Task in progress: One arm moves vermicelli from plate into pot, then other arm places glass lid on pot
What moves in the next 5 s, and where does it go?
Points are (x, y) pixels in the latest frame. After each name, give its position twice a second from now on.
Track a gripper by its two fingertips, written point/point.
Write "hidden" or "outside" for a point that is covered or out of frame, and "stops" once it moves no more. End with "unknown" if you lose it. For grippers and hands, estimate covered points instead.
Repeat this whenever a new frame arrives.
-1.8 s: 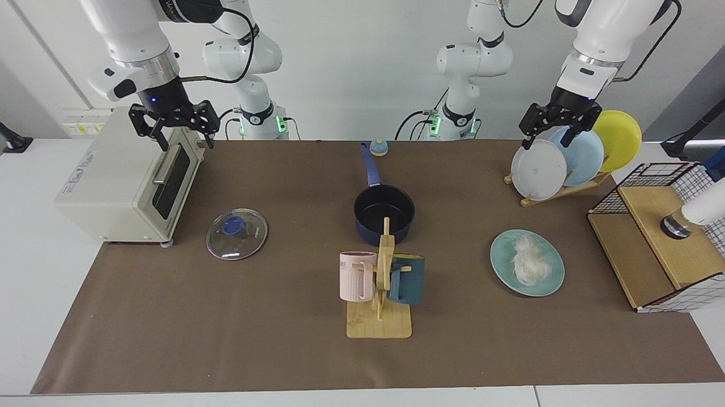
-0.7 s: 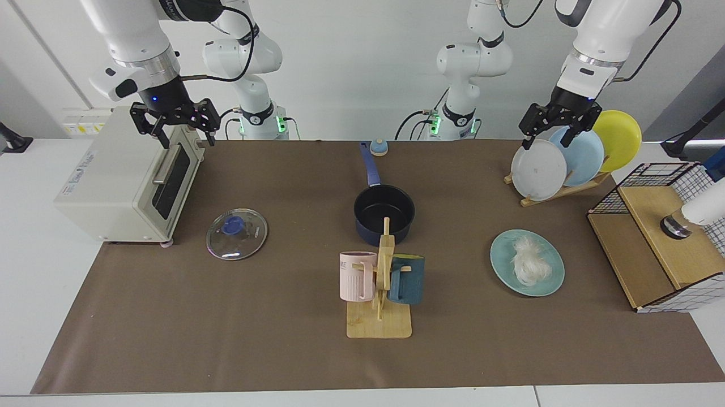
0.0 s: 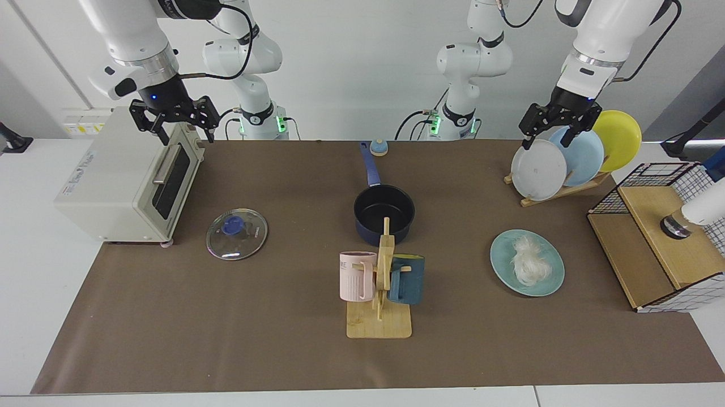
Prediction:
glass lid with blue knob: (237, 234) (237, 234) (237, 234) (237, 234) (237, 234) (236, 234) (234, 234) (228, 230) (221, 210) (227, 199) (242, 197)
robot's left gripper: (526, 148)/(561, 146) (526, 148)/(561, 146) (526, 148)/(561, 146) (526, 148)/(561, 146) (526, 148)/(561, 146) (525, 148)/(561, 146) (536, 171)/(567, 169) (539, 231)/(569, 225) (522, 249)/(551, 244) (512, 259)/(540, 254) (519, 263)/(548, 258)
robot's right gripper: (171, 144)/(212, 142) (176, 169)/(217, 166) (195, 202)/(231, 199) (211, 219)/(244, 216) (220, 232)/(250, 230) (224, 231)/(250, 229) (228, 233)/(242, 232) (217, 210)/(232, 210) (219, 191)/(235, 190) (225, 194)/(241, 193) (238, 194)/(254, 194)

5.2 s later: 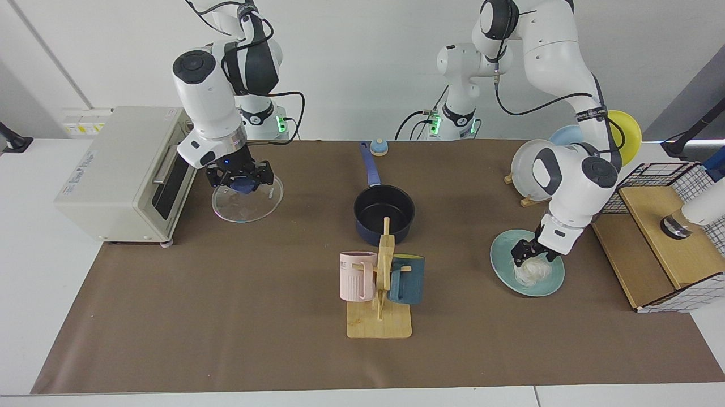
glass lid with blue knob: (247, 197) (261, 195) (265, 194) (270, 194) (276, 194) (274, 194) (274, 195) (276, 196) (277, 196) (317, 191) (368, 198)
white vermicelli bundle: (529, 261) (530, 262) (528, 252) (499, 237) (436, 217) (389, 205) (387, 211) (385, 213) stops
robot's left gripper: (517, 265)/(545, 261) (517, 269)/(538, 266) (518, 253)/(533, 251) (487, 239)/(502, 234) (408, 210)/(425, 207) (381, 205)/(397, 203) (377, 212)/(392, 210) (374, 213)/(394, 211) (390, 212)/(422, 206) (452, 182)/(486, 175) (521, 169)/(555, 165)
robot's right gripper: (243, 194)/(259, 193) (256, 192)/(272, 191) (259, 192)/(275, 192) (264, 191)/(280, 191) (269, 191)/(285, 191) (268, 192)/(284, 192) (268, 192)/(284, 192) (269, 192)/(285, 192) (270, 193)/(286, 193) (311, 186)/(326, 188) (364, 191)/(378, 196)

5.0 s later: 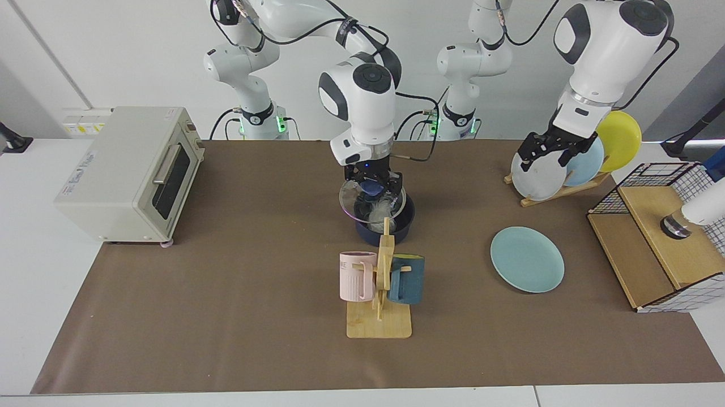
glass lid with blue knob: (373, 199) (381, 205) stops
robot's right gripper: (366, 193)/(381, 198) (377, 205)/(391, 210) (382, 203)/(396, 208) (383, 205)/(396, 210) (379, 204)/(392, 209) (375, 202)/(396, 210) (371, 194)/(401, 205) (331, 196)/(364, 206) (273, 199)/(308, 205) (235, 190)/(274, 191) (198, 160)/(239, 156)

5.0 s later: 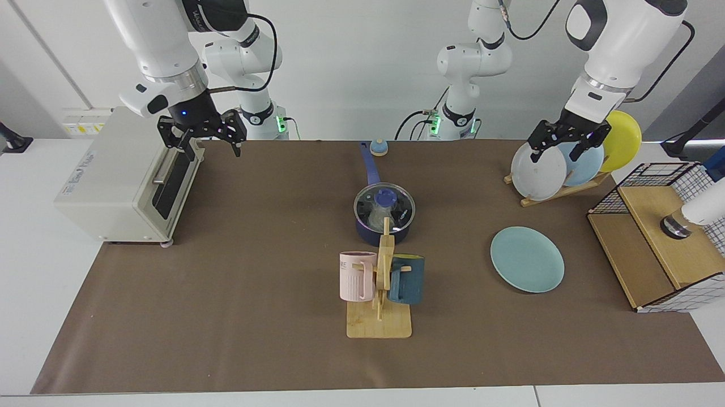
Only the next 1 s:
robot's right gripper: (197, 160)/(239, 156) (168, 146)/(211, 141) (168, 146)/(211, 141)

